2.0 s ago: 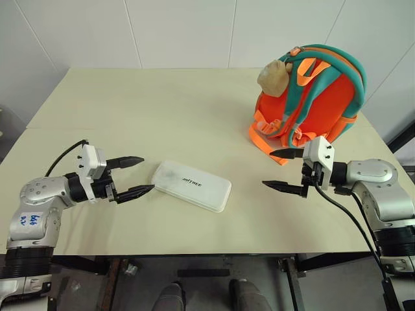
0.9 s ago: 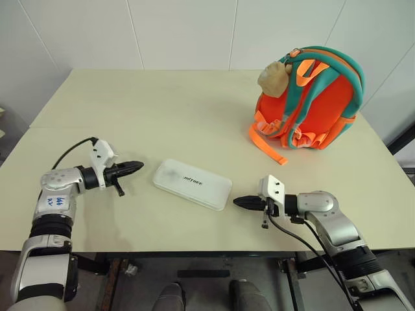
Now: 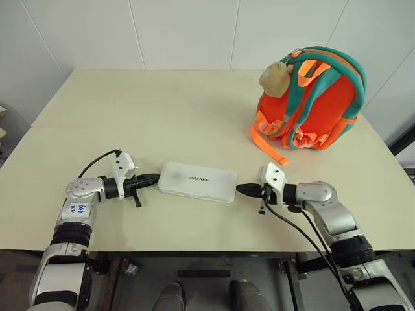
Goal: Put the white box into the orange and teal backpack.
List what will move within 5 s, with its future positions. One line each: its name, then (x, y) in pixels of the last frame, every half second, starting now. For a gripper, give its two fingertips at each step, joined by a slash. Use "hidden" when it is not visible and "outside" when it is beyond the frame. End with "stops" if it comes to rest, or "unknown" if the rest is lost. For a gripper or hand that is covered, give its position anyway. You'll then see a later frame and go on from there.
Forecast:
white plastic box: (198, 182) (220, 183) (220, 184) (220, 186) (219, 187) (219, 186) (219, 183) (232, 185) (236, 187) (235, 183) (189, 148)
left gripper: (161, 175)/(160, 178) (181, 185)/(181, 188) (176, 181)/(179, 186) (168, 177)/(175, 184) (180, 185)/(184, 185) (187, 186)/(193, 181) (193, 184)/(201, 178) (206, 188)/(212, 178) (209, 192)/(215, 184) (210, 190)/(216, 185) (167, 160)/(170, 155)
right gripper: (236, 187)/(236, 189) (258, 179)/(258, 182) (267, 175)/(264, 184) (277, 170)/(271, 187) (278, 172)/(272, 192) (261, 182)/(257, 201) (255, 179)/(250, 201) (270, 185)/(267, 209) (272, 183)/(267, 210) (272, 183)/(266, 210) (306, 125)/(285, 143)

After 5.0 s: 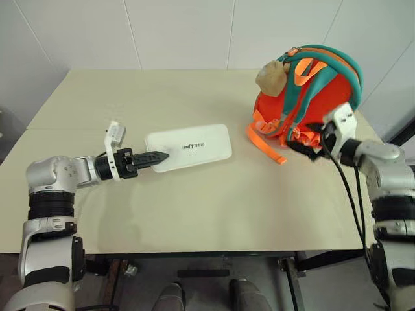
white plastic box: (189, 148) (180, 150) (153, 134) (132, 133) (147, 136) (161, 139) (183, 132) hidden hidden hidden hidden
orange and teal backpack: (310, 98) (305, 96) (285, 100) (252, 148) (252, 147) (253, 147) (254, 144) (251, 146) stops
beige plush zipper charm: (274, 79) (265, 78) (239, 80) (207, 150) (209, 152) (211, 153) (208, 149) (202, 149) (197, 152) (202, 150) (207, 150)
left gripper: (167, 160)/(170, 155) (159, 166)/(161, 161) (137, 154)/(139, 149) (120, 153)/(121, 148) (129, 147)/(131, 151) (138, 142)/(141, 153) (181, 135)/(182, 148) (217, 136)/(213, 153) (201, 130)/(196, 157) (189, 131)/(188, 164) (217, 130)/(220, 171)
right gripper: (306, 125)/(285, 143) (261, 113)/(253, 114) (241, 99)/(237, 95) (232, 177)/(231, 181) (233, 177)/(232, 181) (235, 177)/(234, 181) (232, 175)/(230, 179) (227, 175)/(226, 179) stops

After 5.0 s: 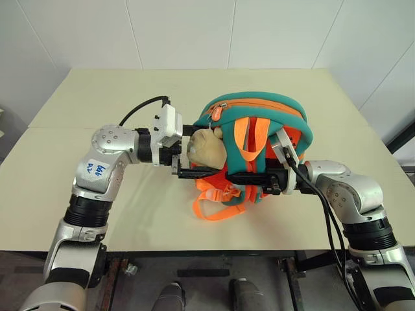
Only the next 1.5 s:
orange and teal backpack: (250, 146) (245, 146) stops
beige plush zipper charm: (207, 150) (172, 126) (170, 156) (172, 177)
left gripper: (217, 130)/(220, 171) (177, 121)/(182, 139) (176, 156)/(180, 167) (179, 169)/(186, 185)

